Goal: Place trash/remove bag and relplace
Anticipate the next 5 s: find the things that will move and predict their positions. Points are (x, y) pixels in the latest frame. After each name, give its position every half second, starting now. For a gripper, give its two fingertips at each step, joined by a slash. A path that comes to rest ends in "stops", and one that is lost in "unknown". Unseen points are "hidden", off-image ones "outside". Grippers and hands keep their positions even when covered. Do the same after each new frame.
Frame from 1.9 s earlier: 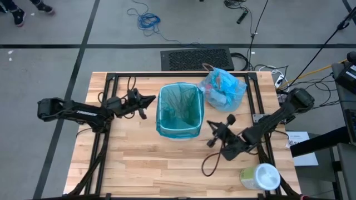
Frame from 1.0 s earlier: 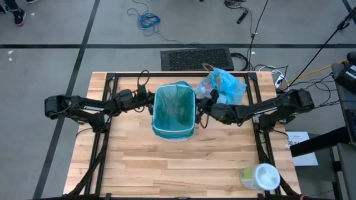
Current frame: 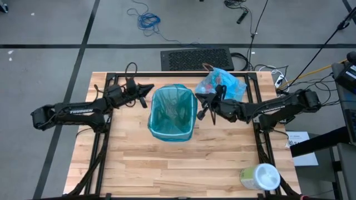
robot's left gripper: (155, 86)/(155, 86) (157, 93)/(157, 93) (162, 98)/(162, 98) (161, 99)/(161, 99) (151, 102)/(151, 102) (148, 111)/(148, 111) (154, 115)/(154, 115) (157, 119)/(157, 119) (157, 119)/(157, 119) (155, 124)/(155, 124) (152, 135)/(152, 135)
robot's right gripper: (195, 94)/(195, 94) (192, 93)/(192, 93) (187, 99)/(187, 99) (188, 98)/(188, 98) (200, 98)/(200, 98) (196, 116)/(196, 116) (188, 118)/(188, 118) (188, 120)/(188, 120) (191, 124)/(191, 124) (193, 127)/(193, 127) (192, 128)/(192, 128)

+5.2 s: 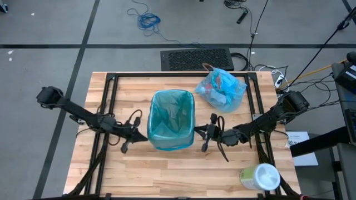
robot's left gripper: (148, 141)/(148, 141) (149, 137)/(149, 137) (153, 137)/(153, 137) (155, 138)/(155, 138) (156, 135)/(156, 135) (156, 132)/(156, 132) (151, 131)/(151, 131) (144, 122)/(144, 122) (136, 106)/(136, 106) (135, 102)/(135, 102) (135, 102)/(135, 102)
robot's right gripper: (192, 128)/(192, 128) (192, 127)/(192, 127) (189, 125)/(189, 125) (188, 127)/(188, 127) (190, 127)/(190, 127) (193, 128)/(193, 128) (193, 129)/(193, 129) (196, 129)/(196, 129) (179, 104)/(179, 104) (167, 111)/(167, 111) (172, 114)/(172, 114)

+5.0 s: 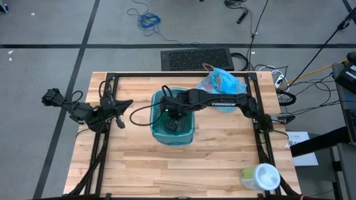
small trash bin: (172, 117) (176, 119) (178, 122) (179, 123) stops
teal bin liner: (172, 117) (176, 119) (178, 122) (179, 123) stops
robot's right gripper: (172, 114)/(172, 114) (182, 119)/(182, 119) (184, 123)/(184, 123) (180, 121)/(180, 121) (175, 115)/(175, 115) (174, 123)/(174, 123) (175, 123)/(175, 123) (175, 123)/(175, 123) (177, 125)/(177, 125) stops

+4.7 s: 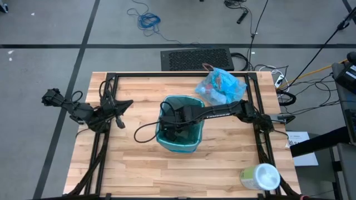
robot's right gripper: (177, 125)/(177, 125) (177, 127)/(177, 127) (177, 125)/(177, 125) (178, 129)/(178, 129) (177, 127)/(177, 127) (171, 127)/(171, 127) (170, 131)/(170, 131) (171, 128)/(171, 128) (172, 127)/(172, 127) (176, 133)/(176, 133) (177, 136)/(177, 136)

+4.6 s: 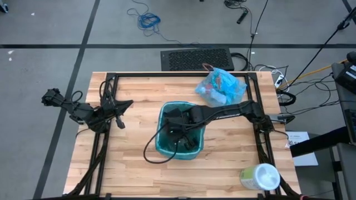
robot's right gripper: (177, 133)/(177, 133) (177, 137)/(177, 137) (177, 138)/(177, 138) (181, 136)/(181, 136) (179, 139)/(179, 139) (180, 139)/(180, 139) (177, 140)/(177, 140) (180, 137)/(180, 137) (180, 134)/(180, 134) (175, 129)/(175, 129) (179, 119)/(179, 119)

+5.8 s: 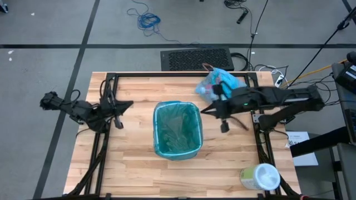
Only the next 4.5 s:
robot's left gripper: (135, 103)/(135, 103) (142, 99)/(142, 99) (131, 101)/(131, 101) (139, 114)/(139, 114) (140, 116)/(140, 116) (137, 103)/(137, 103) (135, 100)/(135, 100) stops
robot's right gripper: (199, 113)/(199, 113) (217, 105)/(217, 105) (228, 109)/(228, 109) (225, 113)/(225, 113) (222, 114)/(222, 114) (221, 111)/(221, 111) (223, 113)/(223, 113) stops

